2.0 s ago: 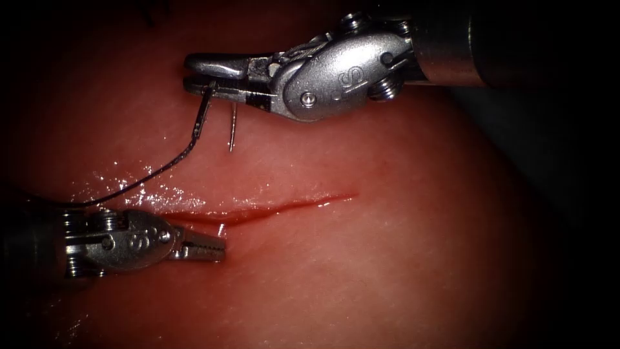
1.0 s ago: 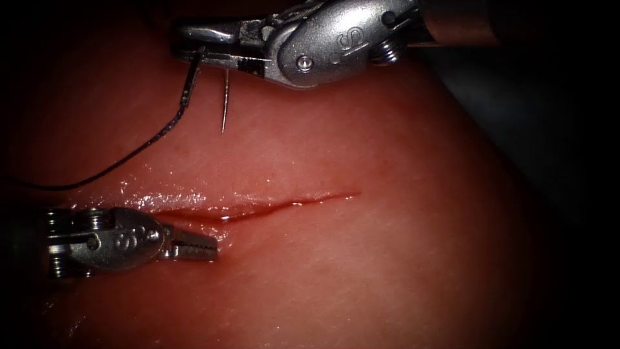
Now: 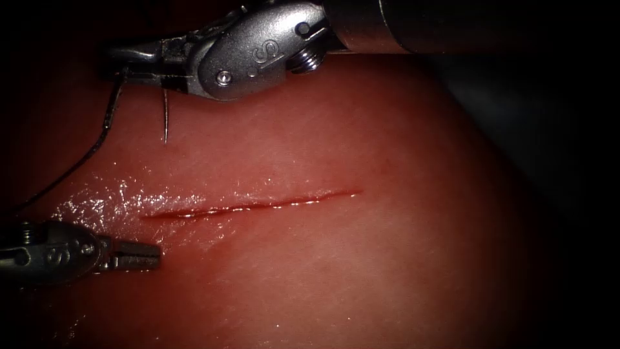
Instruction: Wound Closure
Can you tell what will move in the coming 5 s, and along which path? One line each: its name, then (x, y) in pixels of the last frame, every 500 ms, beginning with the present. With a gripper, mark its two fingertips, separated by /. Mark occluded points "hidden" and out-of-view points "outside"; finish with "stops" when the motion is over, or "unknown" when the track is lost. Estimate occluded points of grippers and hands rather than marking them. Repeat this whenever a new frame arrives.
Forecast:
curved suture needle: (145, 93) (145, 100) (151, 94) (159, 85) (162, 105) (165, 121) (169, 140) (173, 158) (183, 177) (188, 189) (191, 191)
black suture thread: (58, 179) (58, 185) (63, 184) (70, 185) (74, 201) (78, 209) (84, 219) (91, 229) (98, 236) (104, 238) (108, 233)
left gripper: (161, 250)/(160, 264) (170, 250)/(170, 264) (170, 250)/(170, 264) (170, 250)/(170, 264) (170, 250)/(170, 264) (171, 249)/(170, 263) (172, 248)/(172, 262) (173, 246)/(173, 260) (182, 249)/(182, 263) (188, 253)/(188, 266) (192, 253)/(192, 267)
right gripper: (102, 51)/(101, 71) (101, 60)/(100, 80) (105, 53)/(104, 73) (107, 47)/(107, 67) (109, 64)/(110, 85) (113, 79)/(115, 100) (120, 98)/(122, 118) (127, 117)/(129, 137) (147, 135)/(146, 155) (158, 150)/(155, 170) (166, 153)/(163, 174)

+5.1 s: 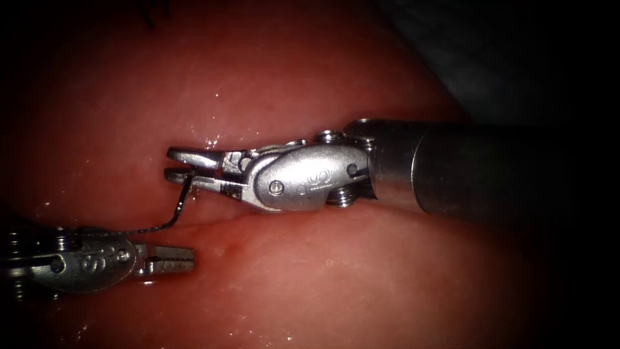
curved suture needle: (192, 191) (184, 168) (170, 149) (166, 140) (163, 140) (160, 146) (154, 162) (147, 180) (149, 191) (159, 189) (172, 173)
black suture thread: (108, 232) (92, 209) (69, 165) (58, 139) (54, 126) (56, 95) (57, 80) (54, 84) (53, 102) (70, 101) (107, 65)
left gripper: (193, 253)/(193, 267) (201, 260)/(201, 273) (197, 260)/(195, 273) (194, 260)/(192, 272) (193, 259)/(192, 271) (193, 262)/(192, 273) (193, 265)/(191, 277) (192, 270)/(190, 280) (190, 267)/(188, 278) (188, 263)/(187, 275) (189, 262)/(188, 274)
right gripper: (168, 153)/(165, 174) (153, 122)/(151, 143) (132, 88)/(129, 110) (120, 70)/(116, 90) (112, 66)/(109, 85) (112, 61)/(103, 83) (110, 79)/(99, 98) (104, 113)/(97, 123) (115, 124)/(93, 144) (139, 108)/(101, 142) (163, 63)/(129, 98)

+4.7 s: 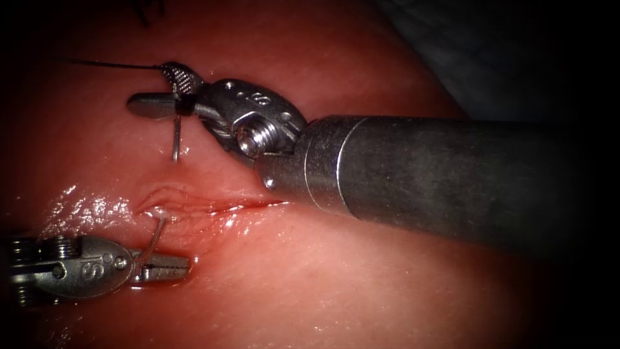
curved suture needle: (170, 173) (172, 174) (172, 186) (169, 201) (158, 225) (157, 232) (160, 215) (157, 210) (162, 213) (169, 207) (171, 201)
black suture thread: (105, 64) (108, 65) (129, 60) (133, 68) (106, 98) (95, 108) (165, 60) (149, 70) (156, 72) (162, 62) (170, 65)
left gripper: (189, 262)/(188, 274) (189, 262)/(188, 274) (188, 264)/(188, 276) (189, 266)/(188, 277) (188, 270)/(187, 281) (187, 265)/(186, 277) (182, 261)/(181, 274) (152, 257)/(151, 278) (134, 228)/(131, 305) (168, 228)/(164, 311) (184, 223)/(182, 279)
right gripper: (163, 67)/(128, 103) (164, 61)/(130, 94) (163, 93)/(146, 109) (153, 120)/(143, 129) (133, 155)/(124, 163) (137, 148)/(115, 161) (188, 66)/(161, 86) (244, 41)/(221, 63) (239, 64)/(216, 88) (232, 80)/(215, 101) (228, 117)/(215, 133)

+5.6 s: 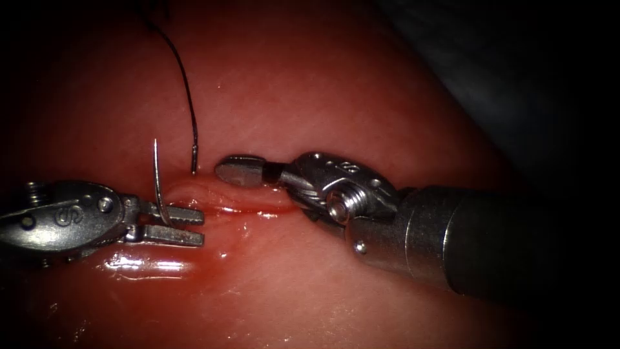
curved suture needle: (174, 195) (178, 166) (165, 150) (159, 86) hidden hidden (126, 15) (144, 71) (177, 119) (207, 138) (236, 151)
black suture thread: (180, 68) (161, 89) (140, 97) (169, 123) (186, 107) (183, 95) (200, 95) (219, 90) (229, 97) (230, 105) (230, 112)
left gripper: (203, 216)/(203, 239) (213, 185)/(212, 204) (205, 155)/(203, 172) (205, 101)/(203, 129) (190, 19)/(189, 31) outside (165, 21)/(170, 51) (183, 84)/(187, 113) (210, 142)/(212, 169) (238, 167)/(239, 192) (266, 184)/(267, 209)
right gripper: (222, 162)/(215, 171) (226, 160)/(219, 168) (226, 161)/(219, 169) (226, 162)/(219, 169) (227, 163)/(220, 170) (228, 164)/(222, 171) (232, 164)/(225, 172) (266, 148)/(259, 155) (306, 124)/(289, 149) (305, 118)/(285, 144) (294, 117)/(273, 138)

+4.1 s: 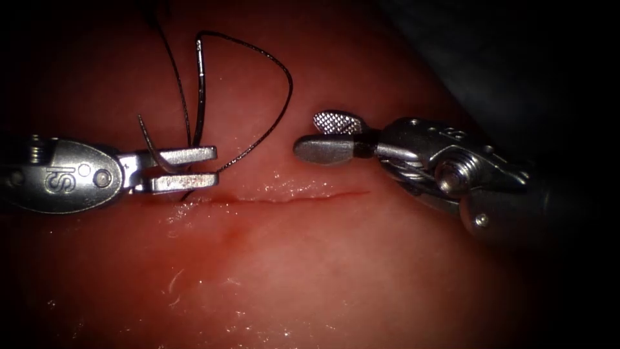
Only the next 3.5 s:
curved suture needle: (184, 128) (213, 141) (241, 154) (264, 164) (278, 169) (285, 168) (289, 166) (293, 164)
black suture thread: (231, 99) (230, 106) (230, 114) (230, 119) (232, 121) (231, 120) stops
left gripper: (216, 152)/(217, 179) (244, 170)/(245, 196) (272, 188)/(272, 212) (294, 201)/(294, 225) (308, 208)/(308, 231) (291, 191)/(300, 247) (267, 169)/(286, 264) (247, 151)/(275, 278)
right gripper: (314, 119)/(294, 148) (303, 118)/(283, 142) (292, 116)/(271, 136) (279, 119)/(258, 135) (263, 126)/(245, 140) (260, 125)/(246, 136) (260, 121)/(252, 129) (261, 118)/(256, 124)

